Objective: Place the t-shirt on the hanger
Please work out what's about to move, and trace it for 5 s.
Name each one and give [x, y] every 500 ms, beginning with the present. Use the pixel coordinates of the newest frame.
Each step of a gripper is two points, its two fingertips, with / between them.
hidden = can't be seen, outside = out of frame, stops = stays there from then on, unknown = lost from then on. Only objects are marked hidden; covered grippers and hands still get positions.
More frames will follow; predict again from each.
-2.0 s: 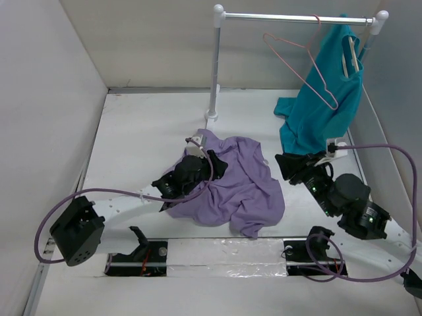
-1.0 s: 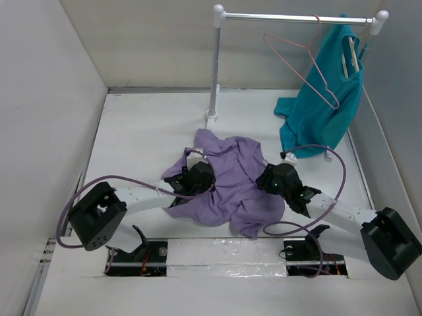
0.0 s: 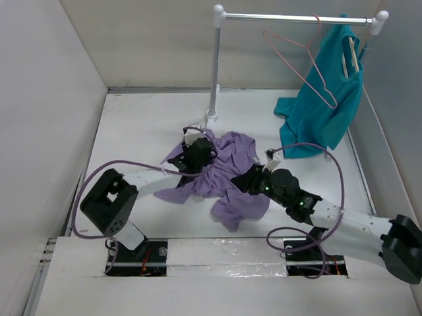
robot's left gripper: [199, 155]/[206, 153] [213, 142]/[223, 142] [225, 151]/[233, 151] [236, 151]/[242, 151] [240, 158]/[246, 159] [233, 147]/[237, 147] [245, 159]/[247, 160] [244, 163]/[247, 164] [244, 165]/[246, 167] [246, 166]/[246, 166] [245, 161]/[245, 161]
robot's right gripper: [232, 177]/[237, 178] [248, 157]/[261, 157] [242, 159]/[259, 160] [255, 166]/[259, 167] [258, 184]/[270, 191] [242, 199]/[242, 199] [256, 195]/[261, 198] [267, 180]/[269, 181] [262, 179]/[268, 181] [263, 179]/[267, 180] [264, 168]/[267, 169]

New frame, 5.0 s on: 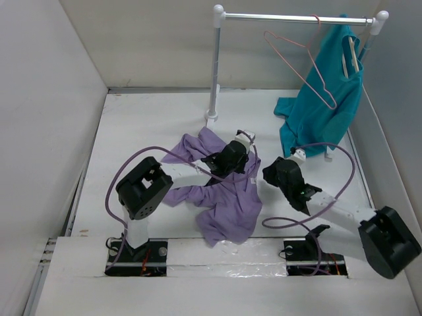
robot's left gripper: [244, 161]/[244, 161] [242, 163]/[242, 163] [241, 167]/[241, 167] [240, 168]/[245, 170] [240, 160]/[249, 164] [246, 158]/[251, 160] [245, 157]/[245, 157] [249, 157]/[249, 157] [247, 161]/[247, 161] stops
robot's right gripper: [264, 168]/[267, 169] [255, 159]/[259, 161] [254, 156]/[257, 158] [256, 148]/[256, 148] [256, 148]/[256, 148] [256, 148]/[256, 148] [257, 149]/[257, 149] [254, 149]/[264, 154] [294, 106]/[294, 106] [311, 73]/[329, 79] [309, 77]/[318, 80]

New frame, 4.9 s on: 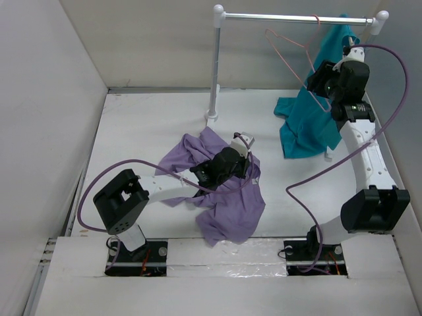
purple t-shirt: [217, 182] [217, 182] [217, 182] [217, 182] [217, 182] [216, 180] [215, 180] [214, 180] [212, 179] [211, 174] [212, 172]
pink wire hanger: [302, 63] [304, 64] [309, 63] [307, 68] [286, 117] [276, 166] [272, 185] [265, 172] [249, 164] [237, 152] [232, 141]
robot's left gripper: [249, 162]/[249, 162] [250, 163]/[250, 163] [250, 164]/[250, 164] [250, 163]/[250, 163] [245, 155]/[245, 155] [239, 134]/[239, 134] [241, 135]/[241, 135] [244, 138]/[244, 138] [241, 135]/[241, 135] [227, 138]/[227, 138] [229, 148]/[229, 148]
robot's right gripper: [309, 77]/[321, 80] [310, 77]/[314, 78] [303, 76]/[303, 76] [307, 75]/[307, 75] [285, 133]/[285, 133] [282, 187]/[282, 187] [280, 199]/[280, 199] [270, 181]/[270, 181] [253, 180]/[253, 180] [243, 166]/[243, 166] [234, 155]/[234, 155]

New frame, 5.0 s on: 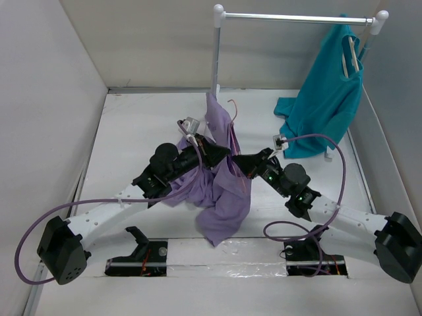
purple t-shirt: [212, 172] [211, 169] [208, 169] [208, 168] [208, 169] [210, 166] [206, 164] [205, 166] [204, 166] [203, 165] [203, 163]
pink wire hanger: [231, 141] [230, 139] [230, 140] [230, 140] [226, 143] [227, 134] [209, 137] [206, 138] [204, 139] [205, 136] [207, 130]
robot's left gripper: [229, 149]/[229, 149] [226, 154]/[226, 154] [214, 148]/[223, 151] [208, 123]/[221, 120] [211, 119]/[223, 114] [220, 115]/[220, 115] [210, 125]/[211, 125] [205, 126]/[205, 126] [203, 127]/[203, 126] [203, 123]/[203, 123] [206, 114]/[206, 114]
robot's right gripper: [234, 154]/[234, 154] [243, 149]/[243, 149] [242, 152]/[242, 152] [243, 152]/[243, 152] [238, 156]/[238, 156] [231, 157]/[231, 157] [229, 162]/[234, 158] [235, 170]/[238, 168] [219, 176]/[228, 170] [215, 179]/[215, 179] [211, 191]/[211, 191]

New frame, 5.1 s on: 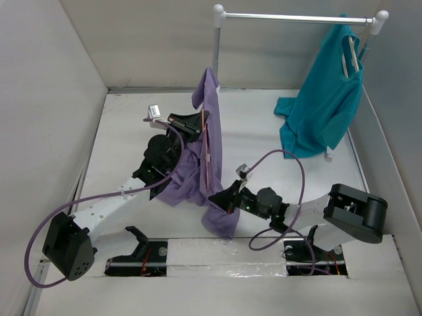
purple t-shirt: [202, 162] [204, 166] [205, 170] [207, 175] [205, 178] [202, 182] [204, 184] stops
pink wire hanger: [207, 128] [210, 138] [212, 149] [215, 160] [216, 165] [216, 170] [219, 171] [222, 173] [224, 179] [225, 184] [228, 184]
robot's left gripper: [205, 111]/[205, 111] [210, 111]/[210, 111] [214, 124]/[214, 124] [217, 146]/[217, 146] [219, 161]/[220, 161] [220, 161]/[220, 161] [218, 160]/[218, 160] [214, 154]/[221, 149] [218, 146]/[228, 144] [226, 134]/[231, 134] [230, 129]/[231, 129]
robot's right gripper: [209, 196]/[209, 196] [209, 204]/[209, 204] [209, 190]/[209, 190] [209, 189]/[210, 189] [208, 192]/[216, 188] [206, 182]/[211, 180] [204, 187]/[204, 187] [212, 191]/[212, 191] [218, 196]/[218, 196] [217, 200]/[217, 200] [222, 204]/[222, 204]

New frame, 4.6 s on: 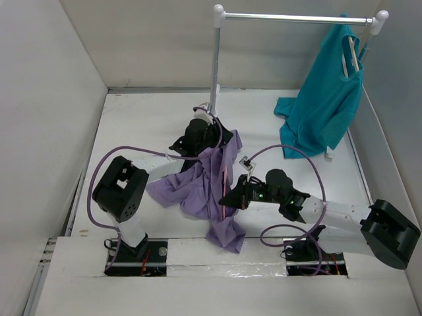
purple t-shirt: [204, 187] [206, 187] [207, 187] [213, 184] [222, 171] [235, 153] [253, 135] [270, 117] [276, 110] [278, 110] [280, 114]
pink wire hanger: [226, 184] [229, 184] [234, 185] [247, 178] [261, 152] [273, 120] [288, 90] [302, 59] [308, 48] [312, 48] [315, 51]
robot's left gripper: [227, 134]/[231, 134] [230, 128]/[233, 127] [229, 128]/[229, 128] [221, 115]/[221, 115] [200, 117]/[208, 115] [200, 146]/[200, 146] [201, 153]/[201, 153] stops
robot's right gripper: [218, 202]/[218, 202] [222, 205]/[222, 205] [227, 209]/[227, 208] [240, 202]/[240, 202] [248, 180]/[248, 180] [272, 122]/[272, 122] [282, 76]/[282, 76] [283, 59]/[283, 59] [285, 51]/[285, 52] [290, 50]/[290, 50] [297, 53]/[297, 54]

